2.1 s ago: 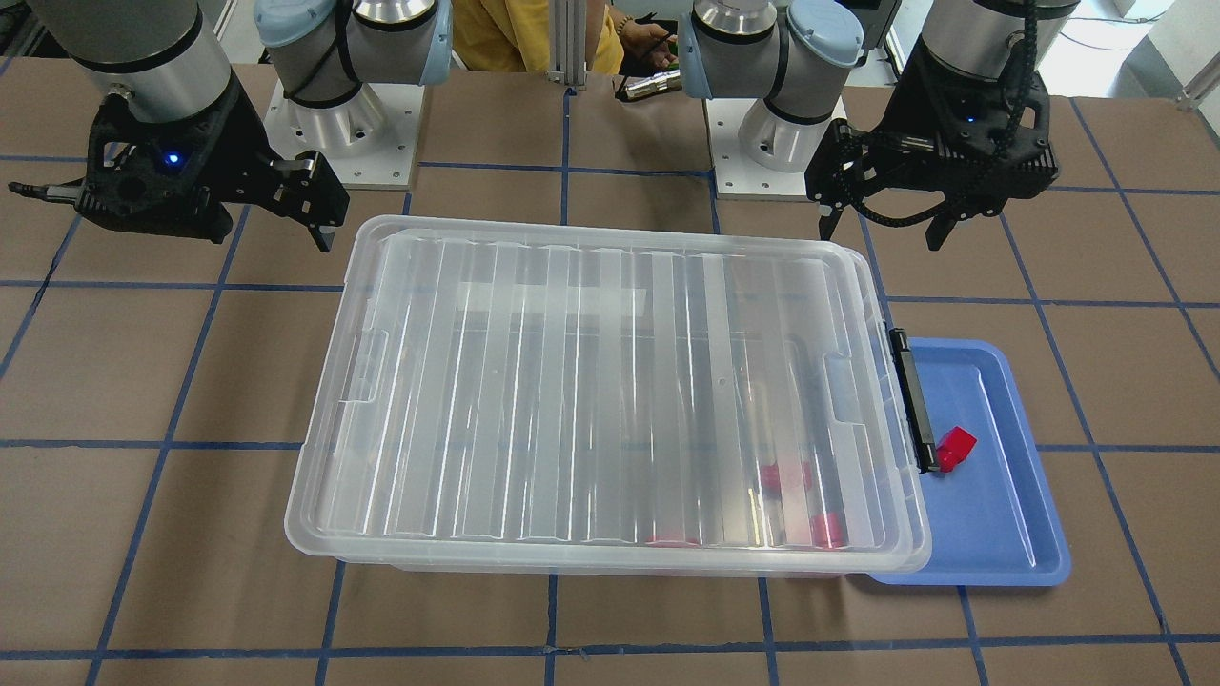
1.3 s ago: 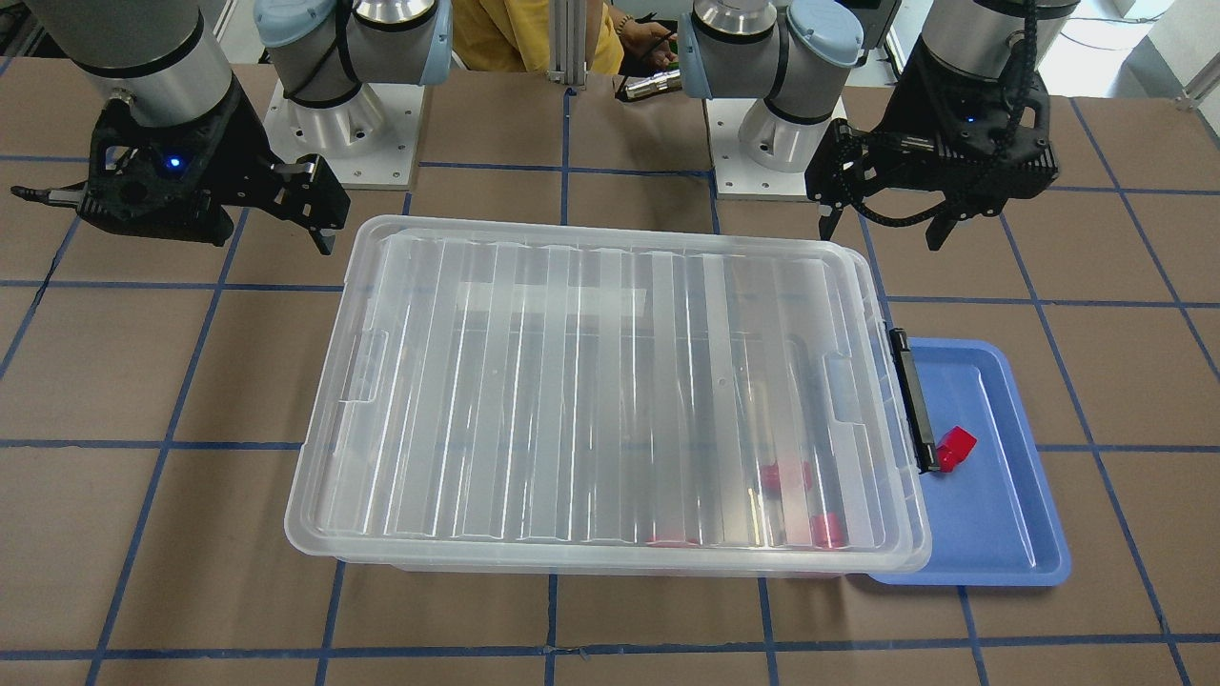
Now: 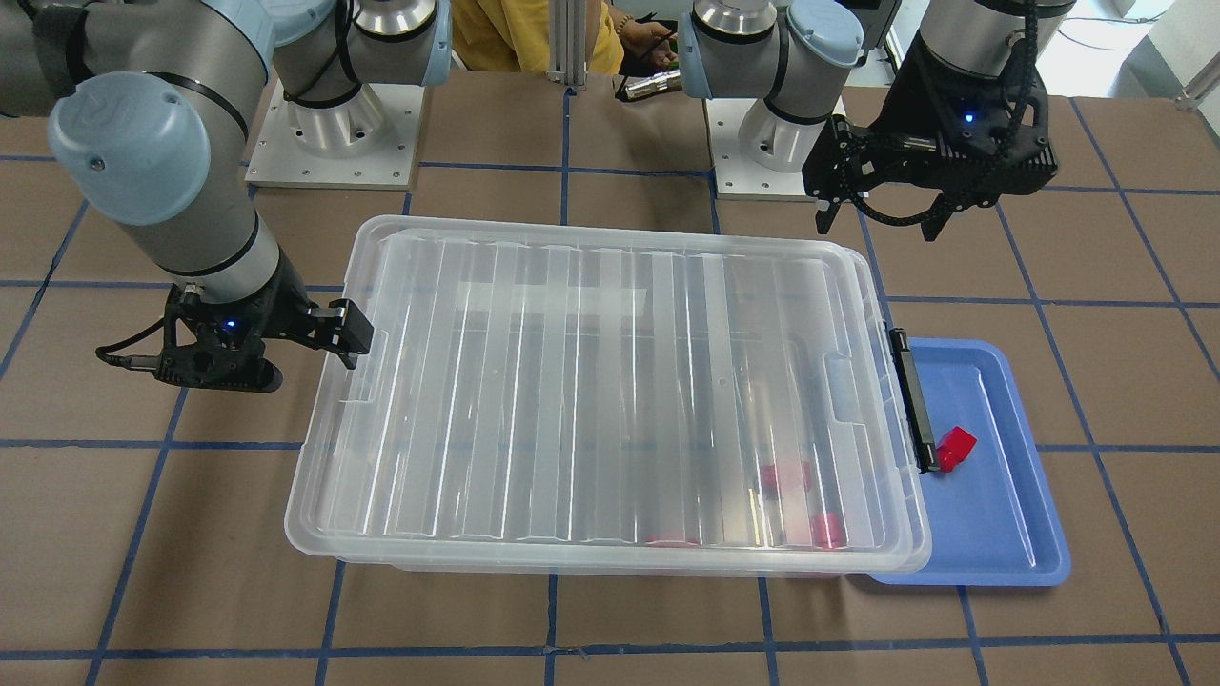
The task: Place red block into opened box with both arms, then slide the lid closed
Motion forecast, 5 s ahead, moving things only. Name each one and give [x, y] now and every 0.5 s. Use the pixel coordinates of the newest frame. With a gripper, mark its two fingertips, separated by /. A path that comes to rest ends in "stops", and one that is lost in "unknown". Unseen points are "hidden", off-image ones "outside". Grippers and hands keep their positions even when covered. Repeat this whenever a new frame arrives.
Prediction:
clear plastic lid: [608, 393] [592, 393] [576, 393] [543, 391] [508, 390] [476, 389] [455, 389] [449, 389] stops
robot's left gripper: [917, 235]/[821, 228] [913, 230]/[818, 224] [913, 228]/[818, 223] [914, 228]/[819, 223] [915, 227]/[819, 222] [914, 228]/[819, 223] [914, 229]/[819, 224] [914, 229]/[819, 224] [913, 229]/[818, 224] [916, 228]/[821, 223] [963, 240]/[868, 231]
robot's right gripper: [349, 360]/[264, 353] [358, 364]/[276, 358] [339, 371]/[258, 364] [297, 376]/[215, 369] [241, 376]/[157, 369] [210, 376]/[124, 368] [192, 374]/[105, 369] [188, 377]/[101, 371] [182, 376]/[93, 369] [166, 350]/[72, 343] [197, 264]/[99, 255]

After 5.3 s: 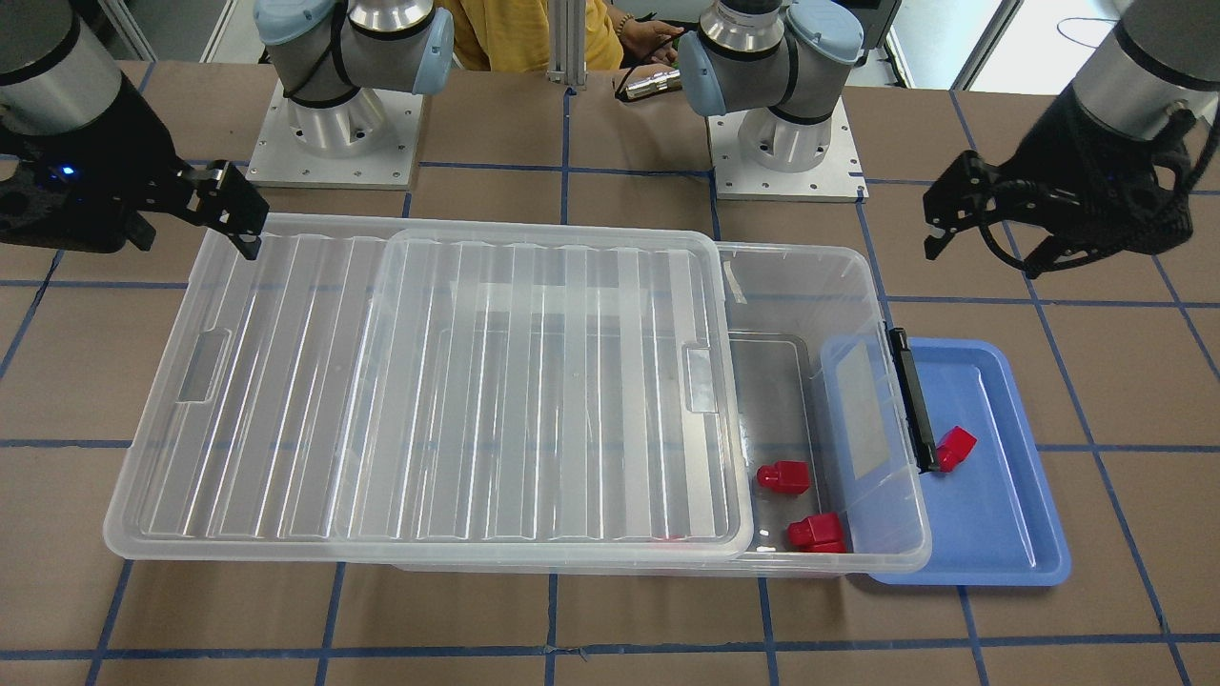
red block: [955, 448] [955, 448] [955, 448] [955, 448] [955, 448] [955, 448] [984, 447] [983, 440] [915, 420] [847, 400] [793, 386]
robot's left gripper: [1018, 271]/[927, 253] [1078, 352]/[999, 319] [1046, 432]/[977, 402] [1000, 446]/[938, 419] [981, 457]/[922, 431] [973, 462]/[926, 443] [970, 460]/[947, 451] [1021, 423]/[994, 416] [957, 362]/[925, 357] [848, 361]/[818, 359] [796, 381]/[769, 379]
robot's right gripper: [250, 253]/[153, 243] [289, 244]/[191, 237] [292, 234]/[194, 227] [301, 228]/[205, 222] [303, 228]/[207, 224] [303, 227]/[207, 221] [316, 228]/[221, 219] [323, 229]/[228, 218] [319, 228]/[223, 217] [310, 228]/[213, 215] [309, 228]/[212, 215]

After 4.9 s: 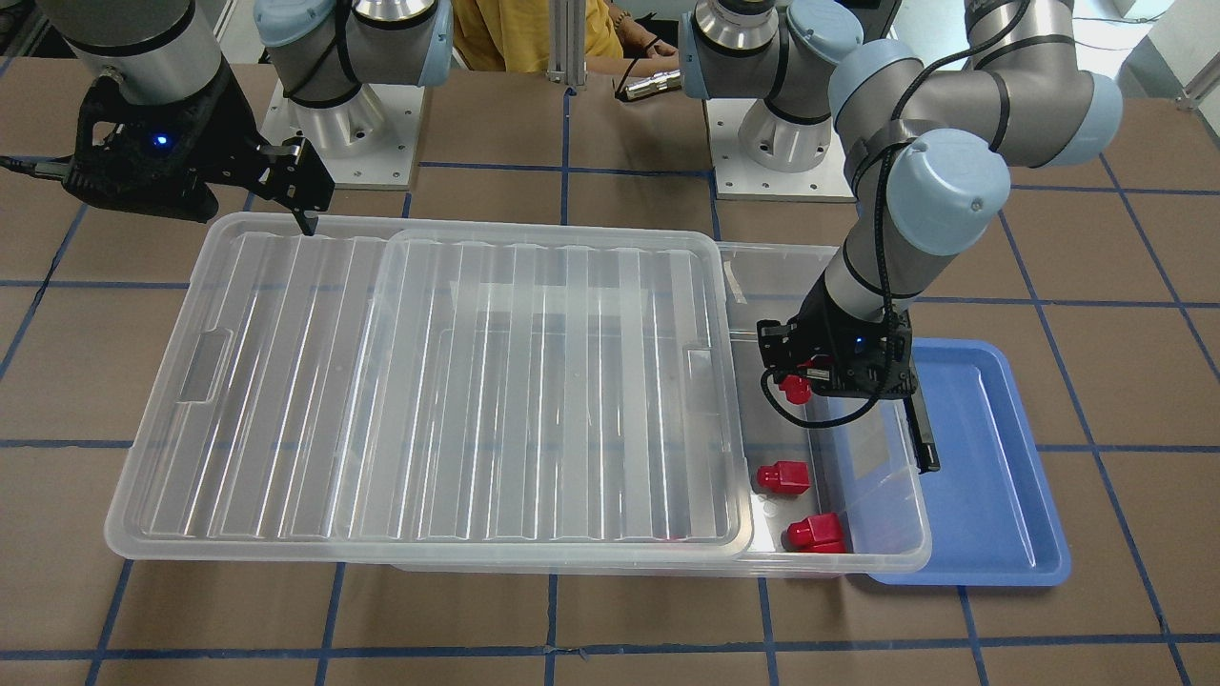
red block: [797, 385] [781, 388] [780, 394] [777, 397] [771, 400] [766, 401] stops
robot's left gripper: [803, 378]/[775, 376] [787, 381]/[761, 380] [785, 389]/[760, 388] [782, 393]/[757, 392] [778, 397]/[754, 396] [776, 399]/[752, 398] [783, 398]/[744, 397] [816, 397]/[748, 394] [852, 355]/[773, 351] [893, 277]/[800, 271] [909, 259]/[814, 255]
robot's right gripper: [309, 228]/[212, 215] [309, 228]/[212, 215] [309, 228]/[212, 215] [309, 228]/[212, 215] [309, 228]/[212, 215] [309, 228]/[211, 216] [300, 231]/[202, 218] [288, 235]/[189, 221] [247, 243]/[149, 223] [179, 263]/[82, 248] [136, 303]/[43, 295]

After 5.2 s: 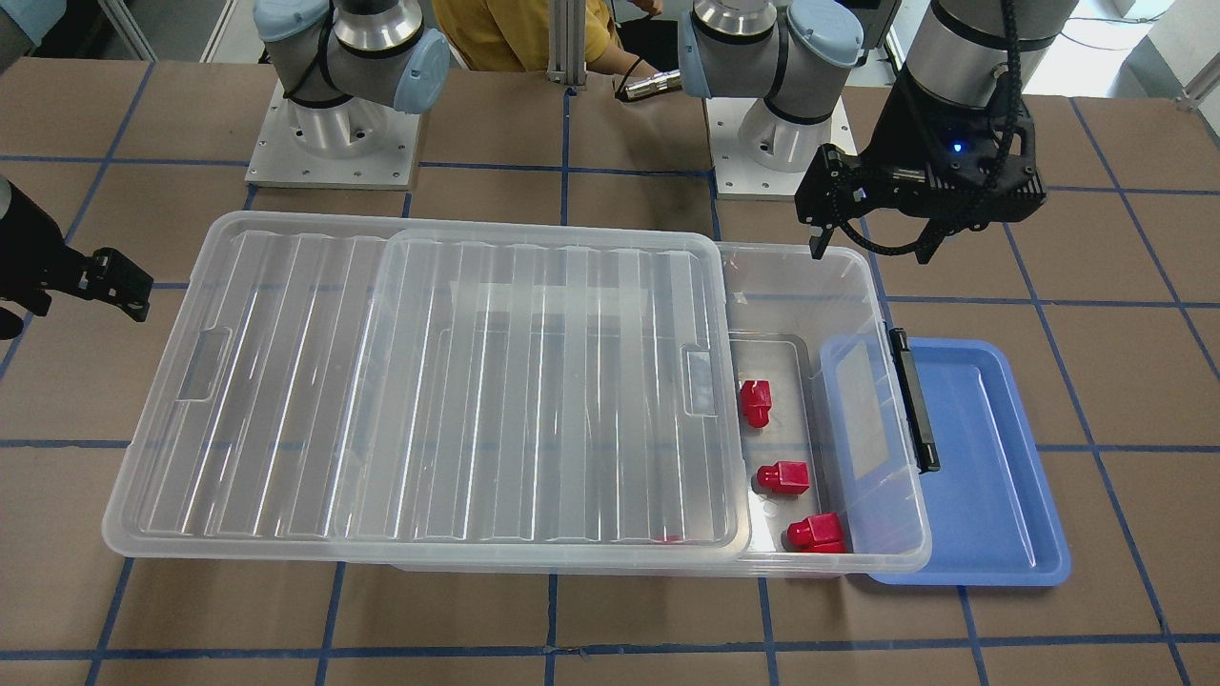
clear plastic lid: [442, 389] [442, 389] [456, 389] [479, 390] [509, 391] [550, 392] [592, 392] [601, 393] stops
robot's right gripper: [140, 312]/[48, 306] [158, 331]/[71, 325] [172, 330]/[87, 325] [195, 334]/[113, 331] [239, 341]/[158, 335] [291, 343]/[211, 336] [318, 341]/[238, 334] [330, 340]/[250, 334] [333, 339]/[253, 334] [301, 330]/[211, 324] [291, 268]/[194, 260]

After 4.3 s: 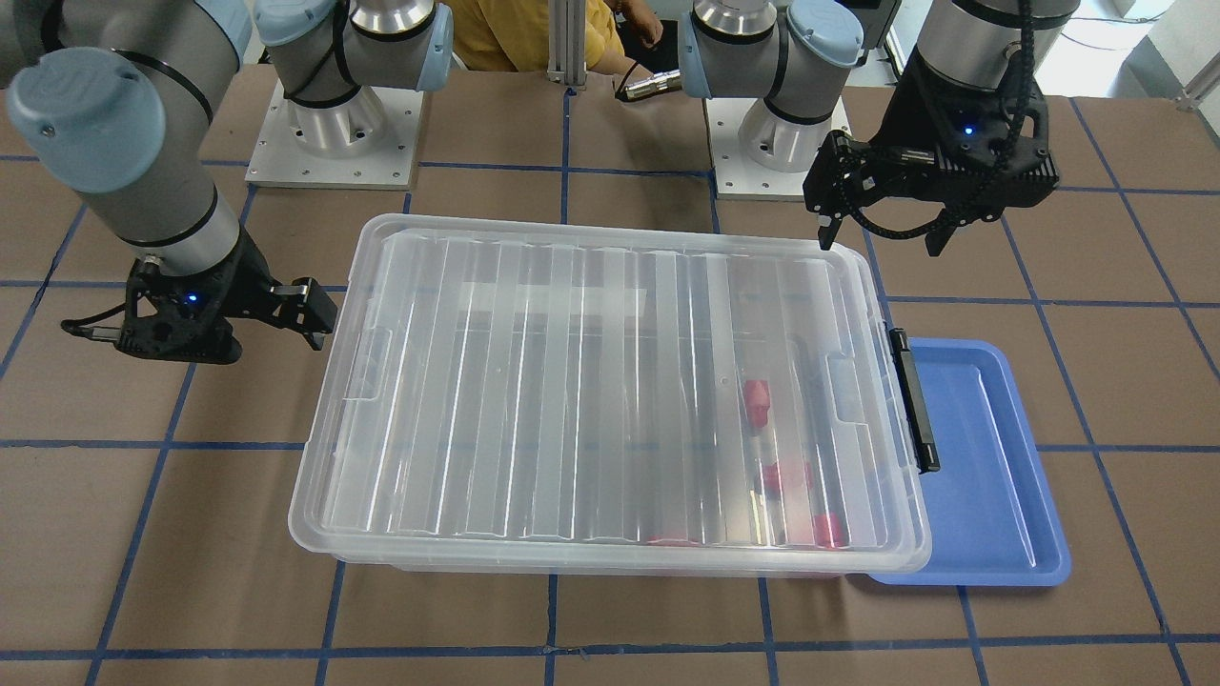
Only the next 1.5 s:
robot's right gripper: [318, 341]/[233, 335] [281, 282]/[184, 275] [323, 260]/[228, 250] [327, 245]/[233, 234]

